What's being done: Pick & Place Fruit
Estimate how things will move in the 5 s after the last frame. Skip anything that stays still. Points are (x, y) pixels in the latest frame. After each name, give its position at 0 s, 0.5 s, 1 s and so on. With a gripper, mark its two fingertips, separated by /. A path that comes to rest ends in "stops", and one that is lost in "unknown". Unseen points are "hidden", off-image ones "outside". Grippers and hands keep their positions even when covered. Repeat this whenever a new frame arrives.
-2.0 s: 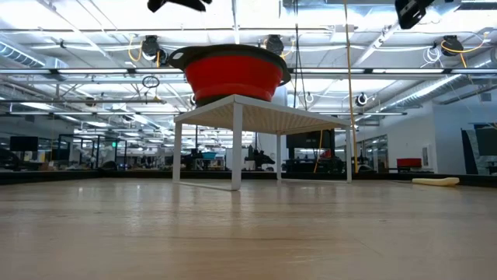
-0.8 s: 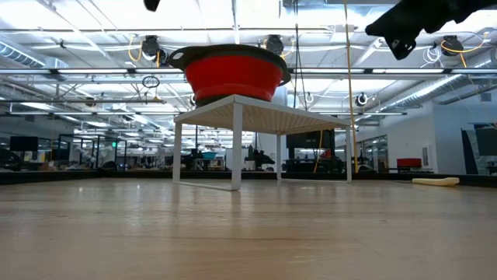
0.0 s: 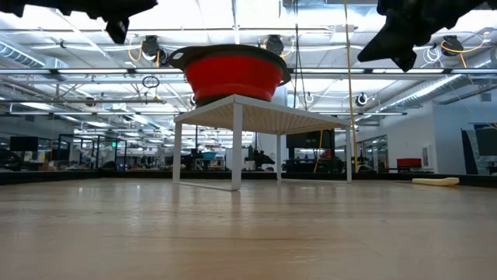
knife with cream handle: (431, 182) (431, 182) (431, 182) (431, 182) (431, 182) (431, 182) (431, 182) (430, 182) (427, 177) (424, 164) (421, 152)
robot's left gripper: outside (140, 8)/(140, 8) (136, 11)/(136, 10) (136, 11)/(136, 10) (134, 8)/(134, 7) (132, 5)/(131, 4) stops
robot's right gripper: (359, 59)/(359, 59) (369, 78)/(369, 78) (405, 111)/(405, 111) (426, 135)/(431, 133) (432, 147)/(446, 143) (434, 168)/(451, 165) (430, 180)/(449, 178) (437, 191)/(452, 191) (443, 192)/(450, 192) (437, 180)/(444, 179) (425, 154)/(431, 154)

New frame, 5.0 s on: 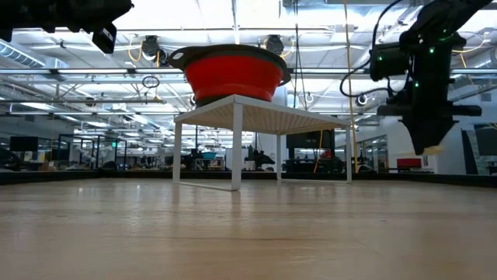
knife with cream handle: (421, 152) (399, 113) (367, 70) (342, 24) (346, 4) (332, 19) (324, 34) (322, 48) (322, 65) (318, 87) (315, 103)
robot's left gripper: (131, 4)/(130, 3) (131, 4)/(130, 3) (131, 4)/(130, 3) (131, 1)/(130, 0) outside outside outside stops
robot's right gripper: (425, 154)/(431, 154) (401, 116)/(406, 117) (368, 75)/(371, 80) (345, 27)/(345, 33) outside (338, 2)/(337, 9) (320, 48)/(321, 53) (325, 61)/(328, 64) (323, 65)/(326, 68) (324, 91)/(328, 93) (315, 104)/(319, 106)

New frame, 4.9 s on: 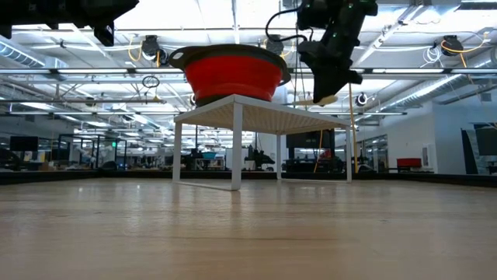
knife with cream handle: (315, 102) (315, 107) (319, 114) stops
robot's left gripper: (137, 0)/outside outside outside outside outside outside (137, 6)/(137, 5) (137, 11)/(137, 10) (137, 12)/(137, 11) (137, 12)/(137, 11) (137, 17)/(137, 16)
robot's right gripper: (317, 102)/(321, 104) (315, 107)/(319, 108) (322, 115)/(326, 116) (320, 115)/(325, 116) (317, 113)/(324, 115) (322, 85)/(326, 87) (331, 65)/(331, 65) (351, 57)/(351, 57) (372, 39)/(372, 39) (367, 56)/(367, 56) (390, 59)/(390, 59)

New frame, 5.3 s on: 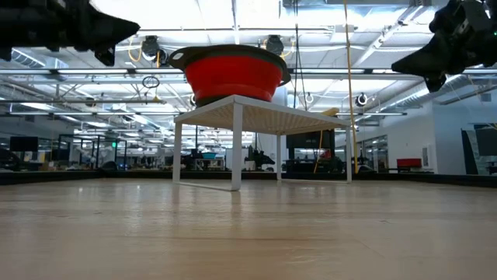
robot's left gripper: (139, 25)/(139, 25) (132, 49)/(131, 49) (119, 53)/(118, 53) (118, 61)/(118, 61) stops
robot's right gripper: (392, 70)/(392, 70) (391, 73)/(391, 73) (385, 72)/(385, 72) (378, 93)/(378, 93) (378, 98)/(378, 98) (376, 85)/(376, 85) (375, 80)/(375, 80) stops

